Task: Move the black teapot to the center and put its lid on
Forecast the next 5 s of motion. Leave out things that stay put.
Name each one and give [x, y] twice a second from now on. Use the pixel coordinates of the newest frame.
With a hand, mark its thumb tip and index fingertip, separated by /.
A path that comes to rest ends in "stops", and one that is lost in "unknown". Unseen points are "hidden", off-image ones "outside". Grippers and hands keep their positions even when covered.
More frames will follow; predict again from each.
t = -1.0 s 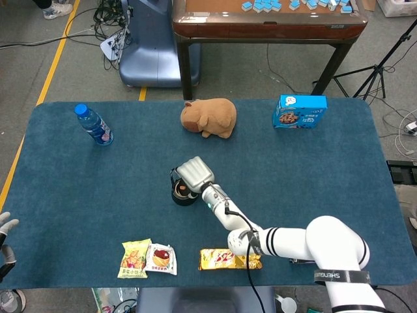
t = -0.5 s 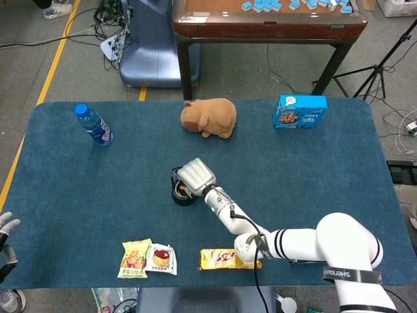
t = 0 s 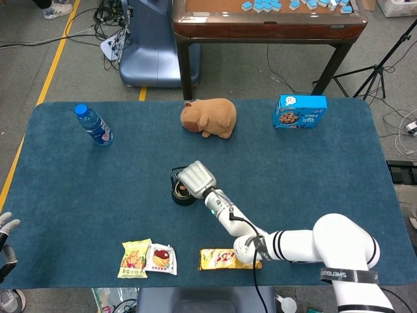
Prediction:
left robot hand: [5, 246]/[20, 221] [7, 246]/[20, 221] [8, 245]/[22, 221] [9, 245]/[23, 221] [9, 245]/[23, 221] [8, 245]/[22, 221] [12, 245]/[25, 221] [23, 243]/[35, 220] [36, 241]/[47, 219] [39, 238]/[50, 218] [38, 236]/[49, 217]
right robot hand: [186, 189]/[182, 183] [187, 188]/[182, 182] [191, 188]/[186, 179] [192, 188]/[186, 178] [190, 189]/[185, 179] [189, 189]/[185, 180] [199, 189]/[192, 175] [230, 191]/[220, 171] [273, 205]/[264, 182] [311, 224]/[309, 200] [332, 228]/[334, 204]

